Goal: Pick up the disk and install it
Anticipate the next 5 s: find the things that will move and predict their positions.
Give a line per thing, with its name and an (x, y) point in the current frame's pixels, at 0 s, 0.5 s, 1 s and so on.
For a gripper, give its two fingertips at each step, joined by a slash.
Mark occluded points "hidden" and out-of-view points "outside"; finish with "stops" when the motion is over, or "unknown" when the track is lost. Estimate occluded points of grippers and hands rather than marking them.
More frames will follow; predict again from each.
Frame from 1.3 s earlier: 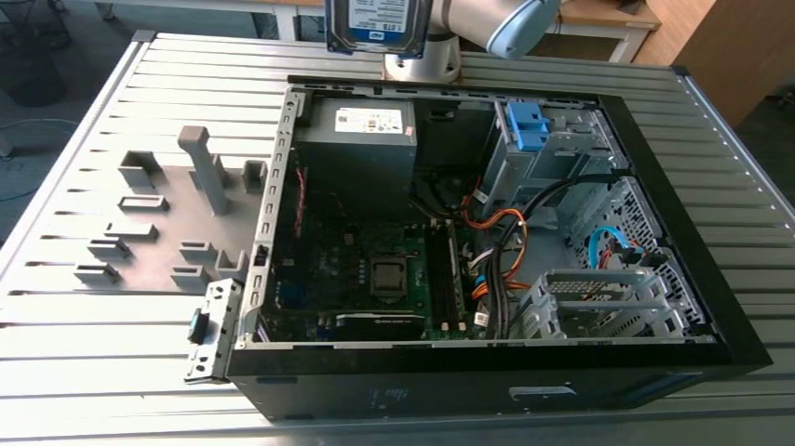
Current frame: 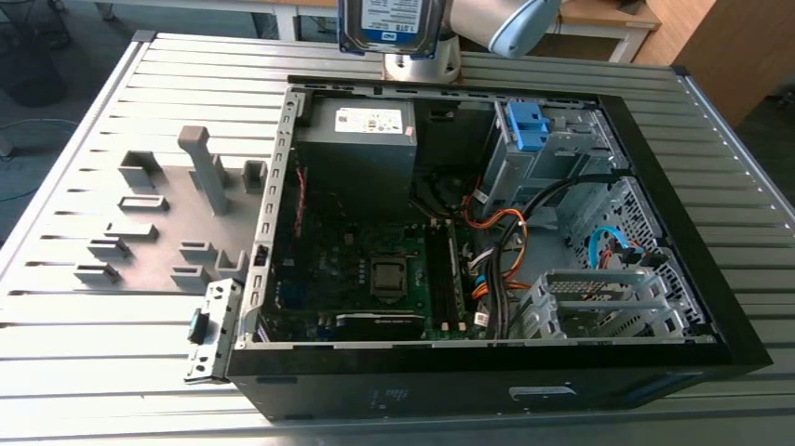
hard disk in blue caddy: (391, 0) (395, 0) (398, 0) (402, 0) (404, 0) (404, 0) (405, 0) (405, 1) (405, 1) (407, 18) (407, 18)

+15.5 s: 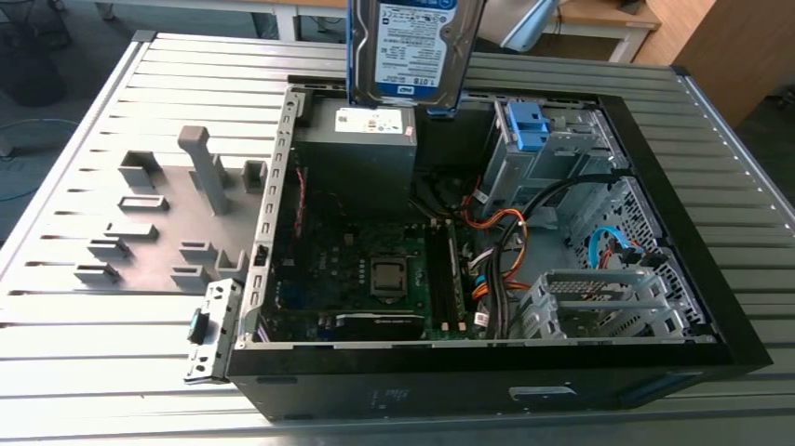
hard disk in blue caddy: (412, 32) (412, 33) (413, 36) (414, 37) (414, 38) (414, 39) (414, 41) (415, 43) stops
gripper: outside/(392, 2) outside/(392, 4) outside/(392, 6) outside/(392, 7) outside/(393, 9) outside/(393, 10) outside/(393, 12) outside/(393, 13) stops

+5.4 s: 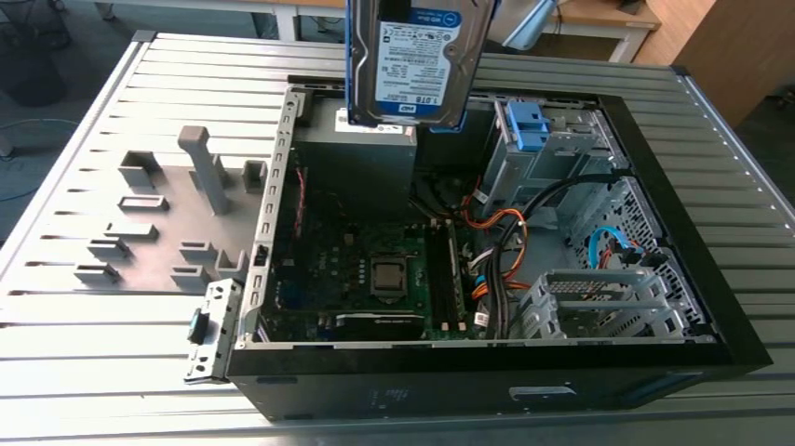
hard disk in blue caddy: (415, 50) (416, 52) (416, 54) (416, 55) (416, 57) (416, 59) (417, 60) (417, 62) stops
gripper: (394, 1)/(393, 20) (394, 2)/(394, 22) (394, 4)/(394, 23) (394, 5)/(394, 25) (394, 7)/(394, 27) (394, 9)/(394, 29) (395, 10)/(394, 31) (395, 12)/(394, 32) stops

